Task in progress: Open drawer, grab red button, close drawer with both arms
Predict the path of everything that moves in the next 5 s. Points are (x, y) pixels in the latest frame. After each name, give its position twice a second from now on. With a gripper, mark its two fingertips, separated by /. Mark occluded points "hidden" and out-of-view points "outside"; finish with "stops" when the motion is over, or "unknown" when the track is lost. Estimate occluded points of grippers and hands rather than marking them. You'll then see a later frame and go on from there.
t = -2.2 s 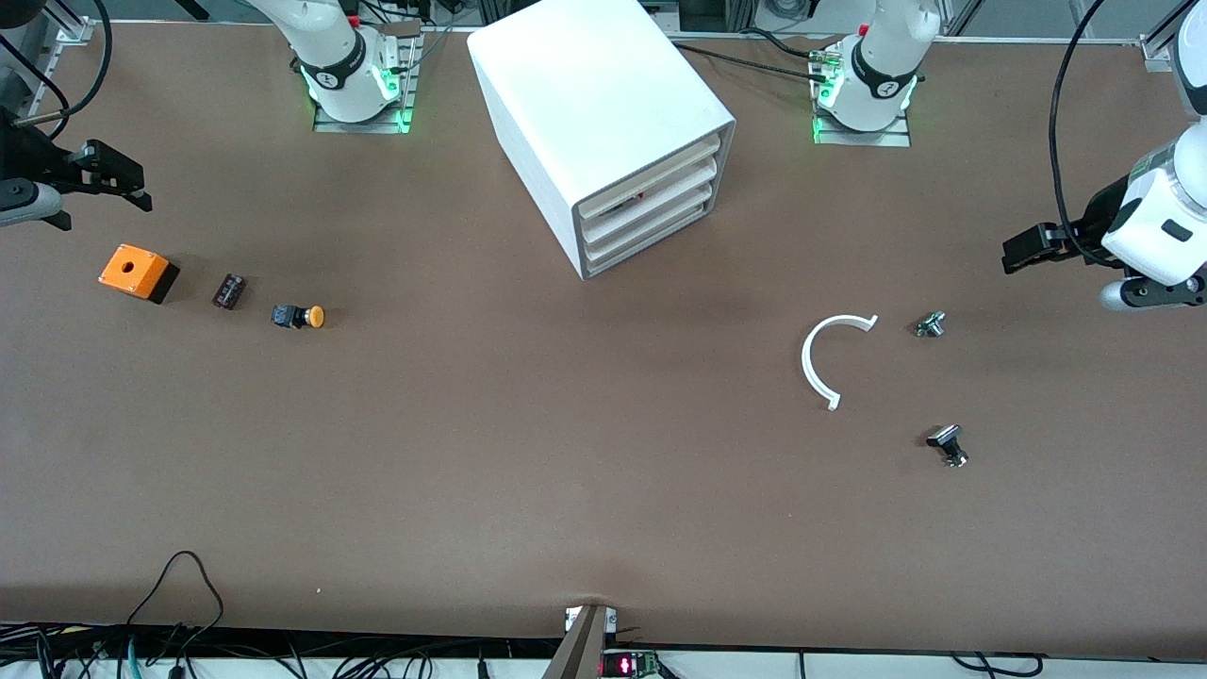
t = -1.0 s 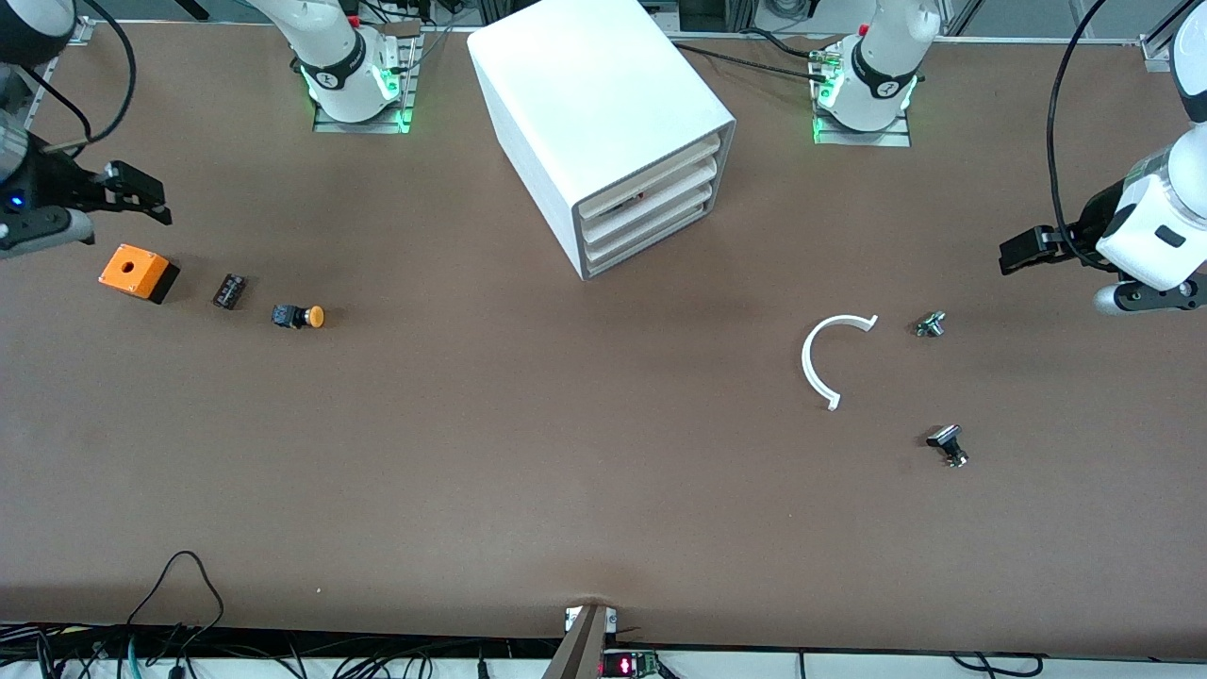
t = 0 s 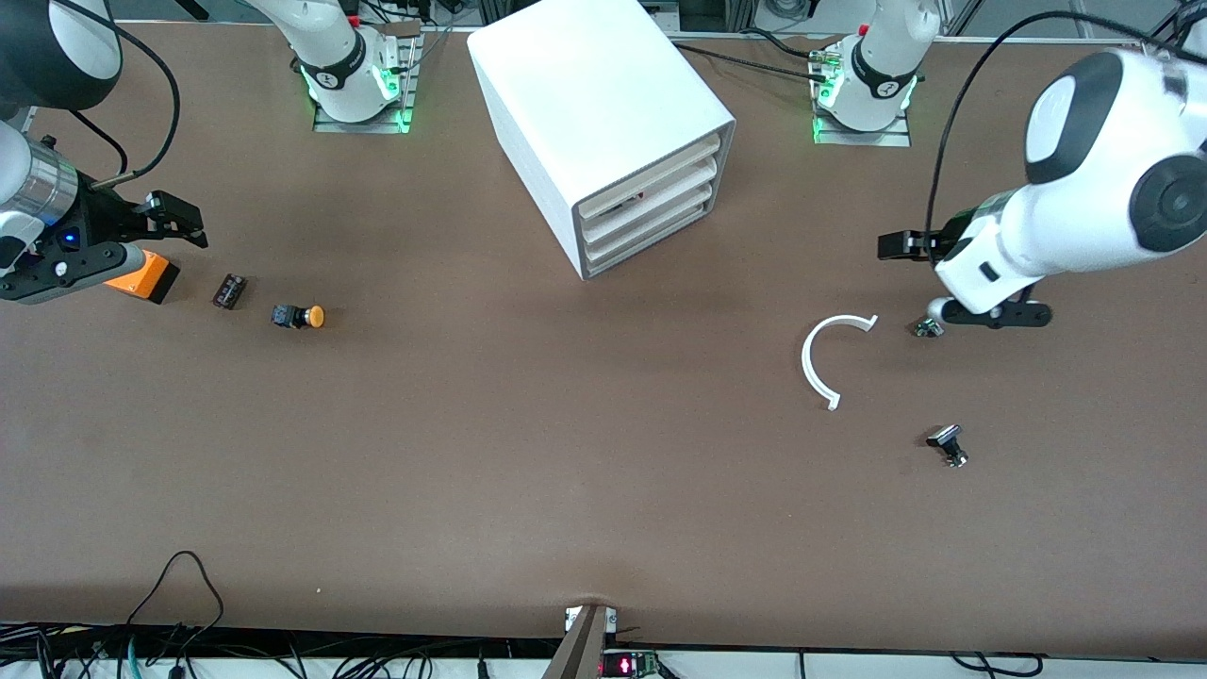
white drawer: (621, 151) (621, 151) (621, 151) (621, 151) (621, 151) (621, 151) (621, 151) (621, 151) (621, 151) (635, 173) (652, 197)
robot's left gripper: (881, 252)/(943, 255) (808, 232)/(856, 232) (755, 221)/(799, 220) (704, 211)/(745, 212) (674, 201)/(712, 208) (665, 200)/(698, 213) (651, 191)/(683, 205) (656, 193)/(673, 200) (657, 192)/(667, 197) (670, 207)/(680, 211) (692, 235)/(701, 239)
robot's right gripper: (133, 264)/(201, 242) (172, 268)/(239, 239) (170, 264)/(238, 235) (174, 270)/(243, 240) (206, 306)/(274, 272) (226, 327)/(293, 293) (285, 344)/(349, 301) (320, 338)/(377, 290) (369, 314)/(417, 261) (416, 328)/(453, 268) (497, 339)/(519, 277)

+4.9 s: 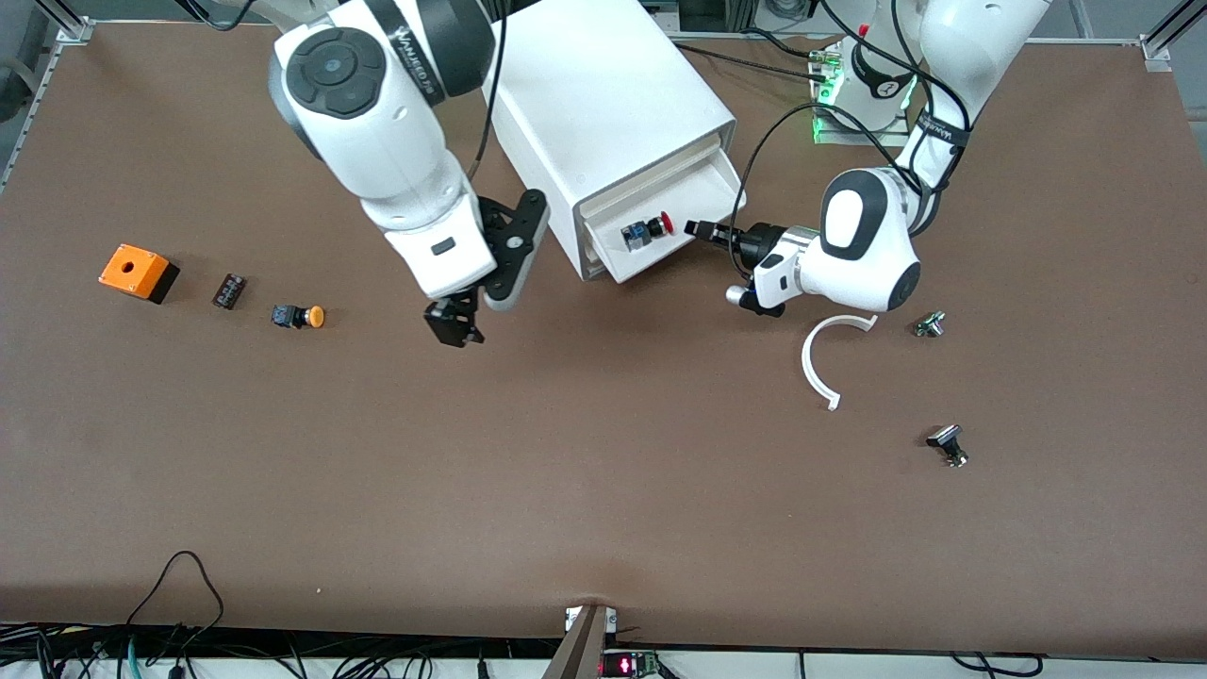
white drawer: (647, 191) (663, 214) (676, 234) stops
red push button: (647, 230) (665, 256) (682, 280) (684, 283) stops
robot's left gripper: (686, 229)/(696, 233) (703, 253)/(713, 256) (720, 278)/(732, 281) (773, 302)/(807, 311) (870, 291)/(923, 312) (973, 281)/(1037, 297) (1007, 291)/(1076, 301) (1002, 289)/(1071, 297) (991, 285)/(1059, 288) stops
robot's right gripper: (476, 339)/(503, 277) (553, 323)/(564, 262) (608, 319)/(600, 261) (670, 263)/(651, 211) (669, 297)/(652, 246) (669, 317)/(654, 268) (673, 309)/(656, 261) (673, 310)/(656, 263) (674, 312)/(661, 278) (675, 304)/(668, 285) (675, 305)/(671, 288)

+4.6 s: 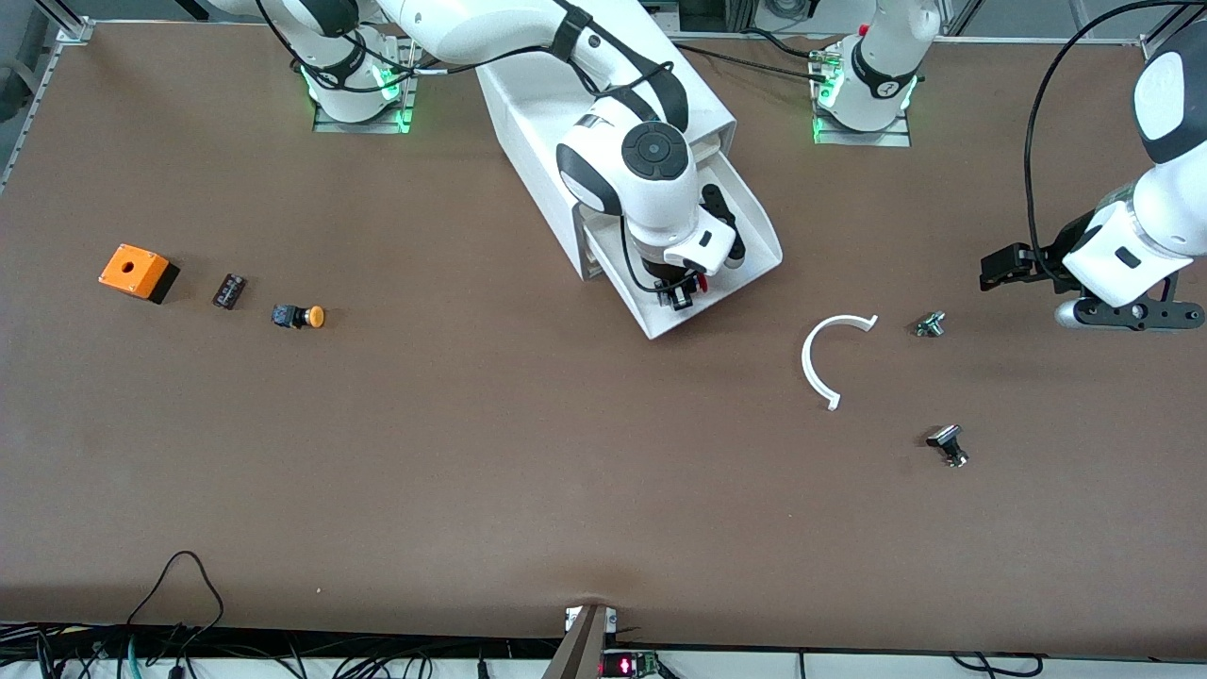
white drawer: (679, 240) (679, 240) (679, 240) (679, 240) (679, 240) (679, 240) (679, 240) (679, 240) (679, 240) (679, 240) (664, 217)
red push button: (685, 285) (673, 289) (606, 328) (471, 396) (404, 404) (398, 389) (393, 373) stops
robot's left gripper: (984, 284)/(1052, 287) (982, 283)/(1049, 284) (980, 283)/(1048, 284) (975, 280)/(1043, 282) (956, 269)/(1024, 272) (949, 274)/(1016, 268) (867, 297)/(926, 282) (794, 313)/(845, 292) (750, 320)/(797, 298) (719, 319)/(765, 298) (690, 298)/(736, 276)
robot's right gripper: (674, 304)/(668, 287) (680, 303)/(677, 286) (593, 342)/(597, 322) (443, 404)/(455, 385) (385, 408)/(397, 393) (378, 375)/(388, 359) (337, 388)/(368, 341) (305, 403)/(346, 351) (304, 387)/(352, 335) (293, 359)/(346, 321) (142, 351)/(207, 324)

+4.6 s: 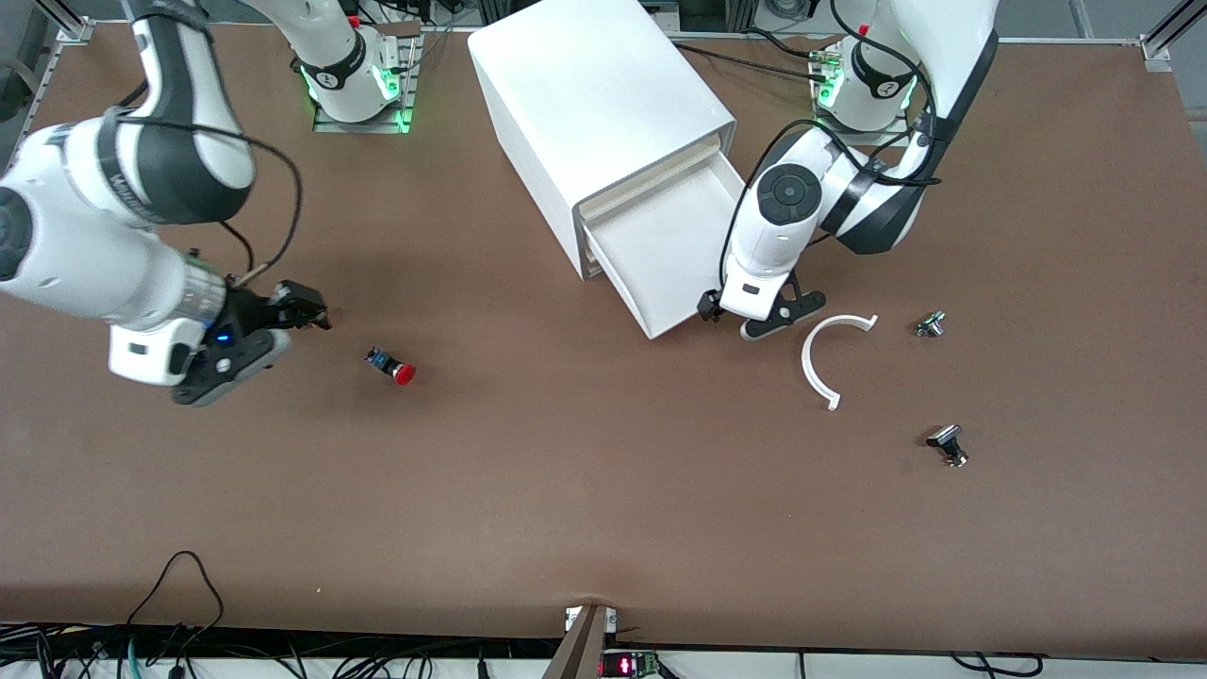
white drawer: (679, 240) (658, 208) (637, 176) (621, 151) stops
robot's left gripper: (713, 315)/(759, 294) (674, 280)/(719, 258) (641, 224)/(687, 204) (665, 245)/(711, 223) (760, 303)/(813, 288) (912, 281)/(981, 271) (973, 244)/(1050, 235) (983, 241)/(1061, 235) (994, 241)/(1071, 234) (989, 236)/(1066, 231) (986, 235)/(1063, 230)
robot's right gripper: (263, 361)/(318, 326) (110, 327)/(179, 301) (48, 292)/(124, 270) (39, 279)/(114, 261) outside/(75, 228) (39, 262)/(117, 242) (41, 249)/(118, 235) (42, 221)/(119, 207) (58, 225)/(134, 209) (71, 231)/(145, 212) (73, 233)/(147, 214)

